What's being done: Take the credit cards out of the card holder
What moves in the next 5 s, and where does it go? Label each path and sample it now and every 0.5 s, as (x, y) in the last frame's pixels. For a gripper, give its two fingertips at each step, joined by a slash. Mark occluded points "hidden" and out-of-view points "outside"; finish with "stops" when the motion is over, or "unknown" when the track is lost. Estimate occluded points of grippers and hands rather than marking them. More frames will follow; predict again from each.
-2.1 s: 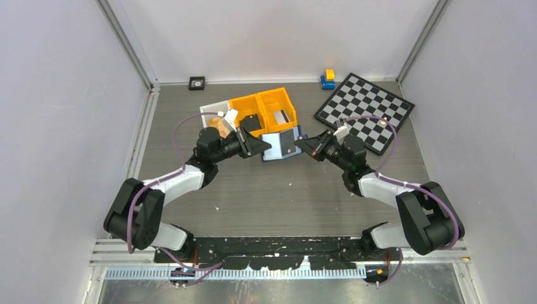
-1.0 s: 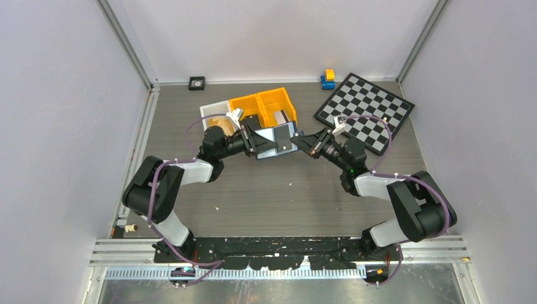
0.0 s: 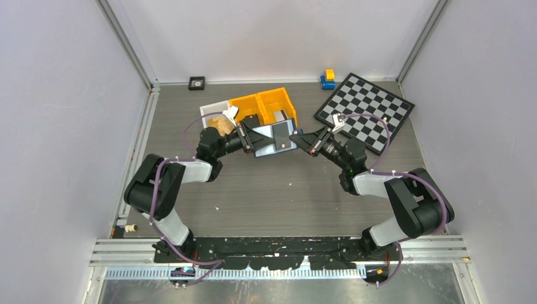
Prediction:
blue card holder: (276, 139) (274, 144) (273, 147) (273, 145) (275, 145) (276, 143) (276, 141) (278, 140) (296, 139) (305, 139) (305, 139)
black credit card: (281, 136) (279, 142) (277, 144) (277, 143) (278, 143) (278, 141) (278, 140) (273, 140) (268, 140) (255, 125) (251, 114)
dark grey credit card: hidden hidden hidden hidden hidden hidden hidden (285, 138) (302, 138) (311, 139) (311, 139)
robot's left gripper: (274, 140)/(274, 140) (272, 147)/(273, 145) (272, 148)/(273, 147) (272, 146)/(272, 146) (270, 147)/(270, 147) (270, 144)/(272, 142) (273, 141)/(273, 141) (270, 141)/(270, 141) (264, 141)/(264, 141) (251, 124)/(251, 124) (247, 113)/(247, 113)
robot's right gripper: (290, 137)/(290, 137) (286, 142)/(286, 143) (285, 144)/(285, 144) (286, 142)/(286, 142) (288, 143)/(288, 143) (289, 141)/(289, 141) (289, 139)/(289, 139) (293, 138)/(293, 139) (310, 139)/(311, 139) (319, 140)/(319, 141) (319, 141)/(319, 141)

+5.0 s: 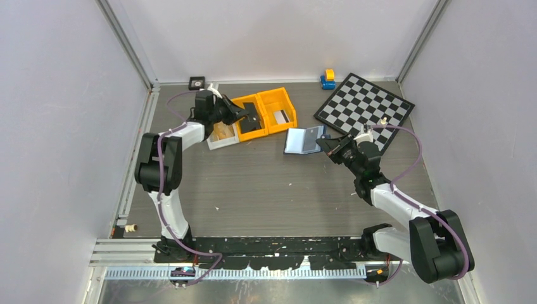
blue card holder: (305, 139) (305, 139) (301, 140) (298, 140) (290, 141) (280, 142) (273, 144) (273, 144) stops
dark grey credit card: (311, 139) (311, 139) (308, 139) (305, 139) (296, 139) (286, 140) stops
robot's left gripper: (248, 112)/(248, 112) (244, 111)/(247, 108) (250, 125)/(264, 117) (235, 155)/(249, 146) (263, 159)/(274, 151) (269, 153)/(277, 148) (272, 151)/(275, 149) (274, 149)/(274, 149) (273, 148)/(274, 148) (274, 146)/(275, 146) (268, 152)/(273, 150)
robot's right gripper: (319, 141)/(319, 141) (319, 141)/(319, 141) (318, 141)/(318, 141) (313, 141)/(313, 141) (307, 140)/(307, 141) (293, 141)/(293, 142) (286, 143)/(286, 143) (287, 143)/(287, 144) (288, 141)/(288, 142) (289, 140)/(289, 140) (294, 142)/(294, 142)

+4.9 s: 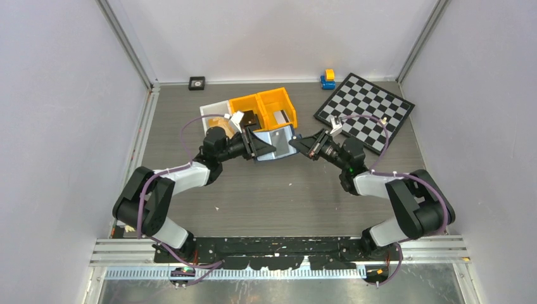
blue card holder: (276, 143) (280, 146) (279, 154) (279, 156) (278, 157) (276, 157) (274, 157) (273, 157) (273, 156) (274, 154) (276, 149)
dark grey credit card: (281, 141) (285, 145) (284, 153) (283, 154) (282, 155) hidden hidden hidden hidden hidden (280, 148)
robot's left gripper: (272, 148)/(275, 147) (271, 153)/(271, 152) (275, 160)/(275, 160) (275, 162)/(275, 161) (275, 162)/(275, 162) (274, 161)/(274, 161) (272, 161)/(273, 161) (271, 161)/(272, 161) (269, 161)/(270, 161) (269, 160)/(270, 160) (266, 155)/(268, 154)
robot's right gripper: (290, 142)/(290, 142) (293, 145)/(294, 145) (287, 154)/(288, 154) (283, 156)/(284, 156) (282, 157)/(284, 157) (276, 158)/(282, 158) (269, 157)/(282, 158) (273, 158)/(277, 158) (280, 156)/(281, 156) (282, 157)/(287, 158) (284, 154)/(286, 155)

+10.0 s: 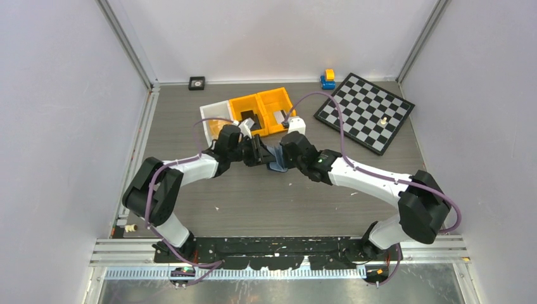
blue card holder: (278, 158) (276, 159) (280, 155) (278, 153) (278, 152) (278, 152) (279, 151) (279, 150) (281, 148) stops
dark grey credit card: hidden (274, 162) (276, 157) (274, 155) (273, 153) (271, 152) (270, 150) (272, 149) (274, 147) stops
robot's left gripper: (271, 160)/(276, 158) (263, 158)/(273, 153) (262, 160)/(272, 153) (268, 159)/(272, 155) (267, 154)/(268, 153) (266, 153)/(266, 153) (267, 152)/(267, 152) (270, 151)/(270, 150) (272, 148)/(272, 148) stops
robot's right gripper: (284, 156)/(285, 155) (287, 156)/(288, 156) (293, 153)/(294, 153) (292, 150)/(293, 150) (297, 147)/(306, 149) (289, 147)/(295, 148) (284, 152)/(288, 153) (282, 147)/(285, 148) (281, 145)/(285, 147) (279, 144)/(279, 144) (281, 143)/(281, 143)

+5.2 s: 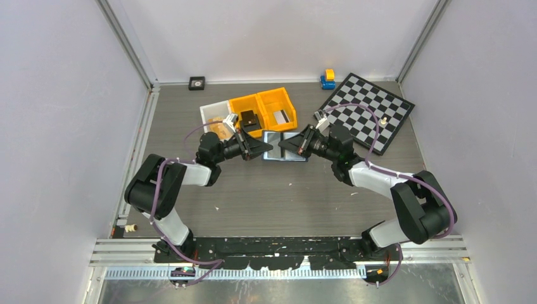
blue card holder: (284, 146) (280, 147) (279, 148) (278, 148) (276, 149) (275, 148) (274, 147) (272, 146) (268, 144) (263, 142) (261, 141)
dark grey credit card: (276, 144) (281, 144) (279, 144) (276, 145) (274, 146) (273, 146) (273, 144) (276, 143) (283, 142) (290, 142) (294, 141)
robot's left gripper: (272, 146)/(272, 146) (268, 146)/(268, 146) (268, 146)/(268, 144) (269, 147)/(269, 146) (269, 147)/(269, 147) (269, 144)/(269, 144) (267, 144)/(268, 144) (267, 143)/(267, 143) (267, 142)/(267, 142) (262, 142)/(262, 142) (246, 139)/(246, 139)
robot's right gripper: (281, 143)/(281, 143) (287, 143)/(287, 143) (284, 144)/(284, 144) (278, 144)/(278, 144) (276, 145)/(278, 146) (279, 144)/(280, 144) (281, 142)/(281, 142) (281, 141)/(282, 142) (280, 141)/(280, 142) (289, 138)/(289, 138) (300, 141)/(300, 141)

